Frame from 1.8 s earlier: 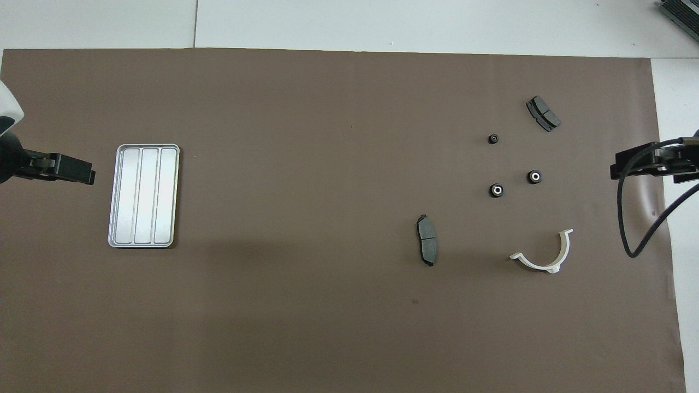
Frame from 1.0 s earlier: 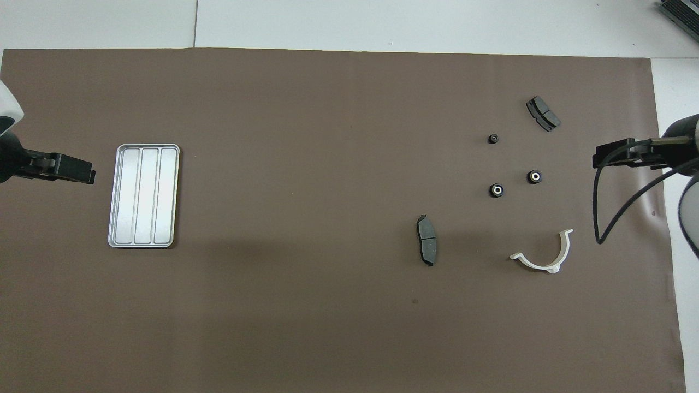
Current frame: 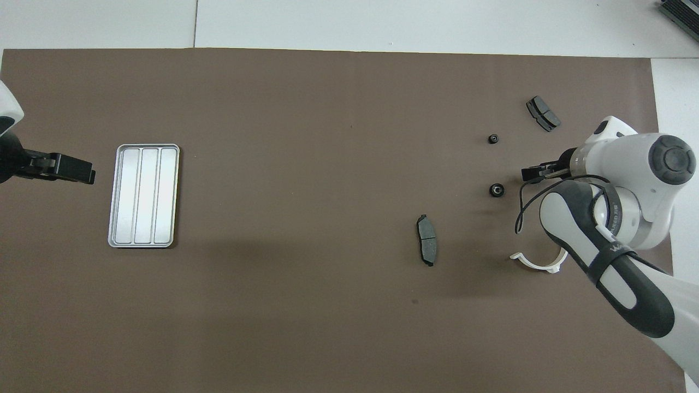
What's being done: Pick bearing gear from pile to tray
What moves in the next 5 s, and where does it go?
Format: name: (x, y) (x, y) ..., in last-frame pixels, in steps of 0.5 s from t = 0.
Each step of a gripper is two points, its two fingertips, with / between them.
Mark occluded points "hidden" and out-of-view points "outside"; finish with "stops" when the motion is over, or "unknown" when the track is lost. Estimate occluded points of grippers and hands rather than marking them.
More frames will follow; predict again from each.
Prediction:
black bearing gear: (534, 177) (534, 177) (534, 176) (527, 169) (494, 148) (403, 151) hidden hidden (320, 172) stops
robot's left gripper: (87, 176)/(30, 172) (88, 177)/(30, 173) (88, 179)/(30, 175) (86, 180)/(29, 176) (85, 181)/(28, 177) (90, 176)/(34, 173) (111, 177)/(55, 173) (120, 173)/(64, 169) (181, 166)/(130, 160) (247, 156)/(200, 148) (300, 159)/(260, 147)
robot's right gripper: (563, 163)/(527, 172) (555, 169)/(524, 176) (548, 171)/(523, 175) (539, 169)/(526, 171) (503, 146)/(488, 145) (406, 158)/(392, 154) (339, 176)/(326, 172) (343, 167)/(314, 158) (441, 130)/(400, 120) (509, 152)/(469, 158) (521, 175)/(486, 187)

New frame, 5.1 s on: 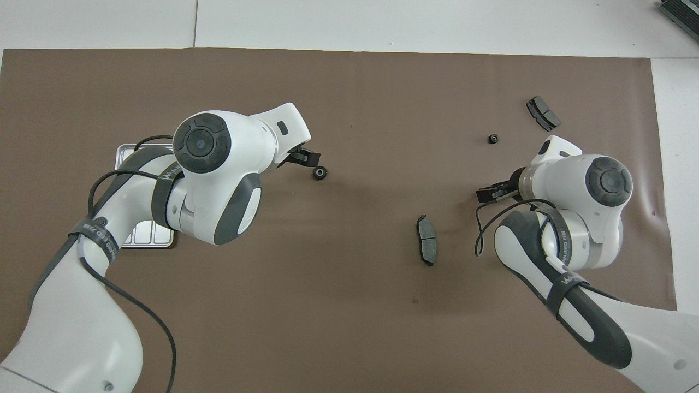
black bearing gear: (320, 172) (320, 172) hidden hidden hidden hidden hidden hidden (145, 225) stops
black bearing gear: (496, 191) (496, 191) (496, 191) (490, 184) (474, 159) (450, 154) hidden hidden (320, 157) stops
robot's left gripper: (308, 153)/(269, 142) (332, 157)/(297, 145) (345, 180)/(311, 168) (345, 181)/(313, 170) (328, 165)/(314, 161) (279, 150)/(263, 147) (176, 153)/(160, 149) (155, 189)/(140, 186) (147, 214)/(132, 212) (146, 223)/(131, 221) (160, 198)/(119, 190)
robot's right gripper: (518, 179)/(483, 191) (510, 186)/(486, 194) (505, 187)/(490, 192) (499, 182)/(486, 185) (487, 161)/(472, 161) (449, 155)/(433, 153) (367, 140)/(352, 136) (323, 153)/(310, 151) (341, 151)/(306, 144) (453, 112)/(413, 102) (529, 123)/(490, 130)

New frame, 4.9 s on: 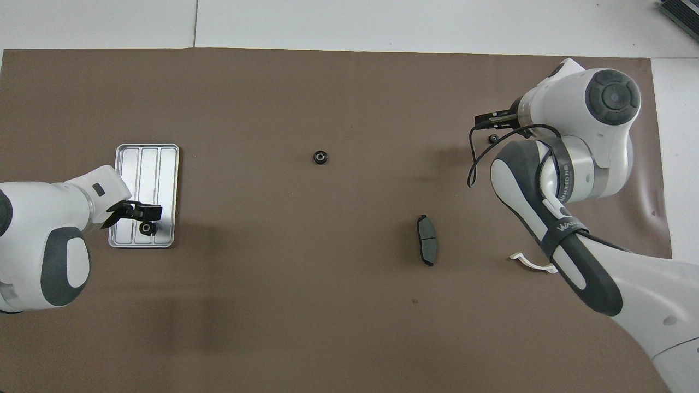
black bearing gear: (320, 157) (320, 157) (320, 157) (320, 157) hidden hidden hidden hidden (186, 152) (126, 169) (130, 178)
small black bearing gear: (494, 139) (494, 139) (494, 139) (494, 139) (494, 139) (492, 138) (489, 125) (417, 134) (348, 148) hidden (328, 159)
robot's left gripper: (155, 206)/(116, 199) (201, 174)/(161, 159) (275, 163)/(235, 149) (328, 151)/(293, 135) (341, 158)/(308, 142) (339, 166)/(307, 152) (329, 153)/(316, 148) (283, 130)/(269, 126) (170, 144)/(155, 141) (129, 170)/(114, 169) (131, 177)/(117, 176)
robot's right gripper: (525, 119)/(485, 124) (517, 137)/(481, 145) (513, 137)/(487, 143) (504, 137)/(485, 141) (502, 134)/(486, 137) (497, 134)/(489, 135) (498, 127)/(489, 129) (435, 127)/(425, 126) (342, 164)/(333, 162) (332, 157)/(320, 155) (376, 138)/(339, 128)

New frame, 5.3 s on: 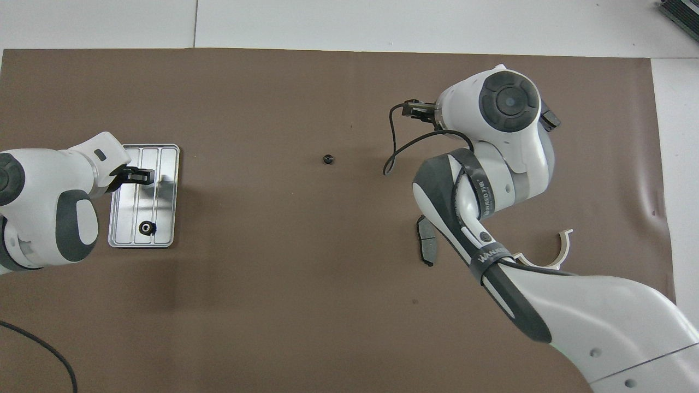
small black bearing gear: (328, 159) (328, 159) (328, 159) (328, 159) hidden hidden hidden hidden hidden (187, 138) (151, 171)
robot's left gripper: (148, 172)/(128, 169) (169, 148)/(128, 140) (250, 134)/(210, 121) (320, 152)/(284, 137) (346, 162)/(312, 146) (341, 165)/(318, 154) (340, 164)/(321, 155) (334, 150)/(325, 146) (298, 132)/(289, 128) (188, 132)/(178, 129) (150, 166)/(140, 165)
robot's right gripper: (457, 122)/(417, 113) (537, 157)/(495, 151) (597, 166)/(551, 161) (658, 179)/(602, 174) (669, 183)/(611, 182) (674, 185)/(615, 184) stops

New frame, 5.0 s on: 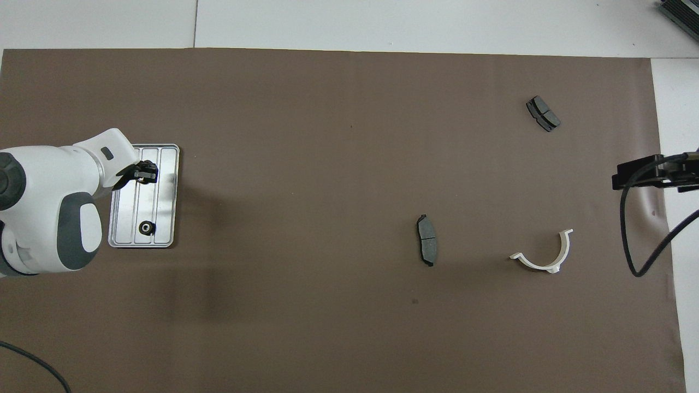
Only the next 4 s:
small black bearing gear: (151, 170) (152, 190) (158, 193) stops
robot's left gripper: (150, 165)/(140, 164) (149, 186)/(140, 185) (167, 188)/(142, 183) (147, 161)/(102, 156) (122, 166)/(70, 161) (128, 193)/(71, 185) (129, 202)/(72, 195) (112, 198)/(54, 193) (103, 194)/(44, 189)

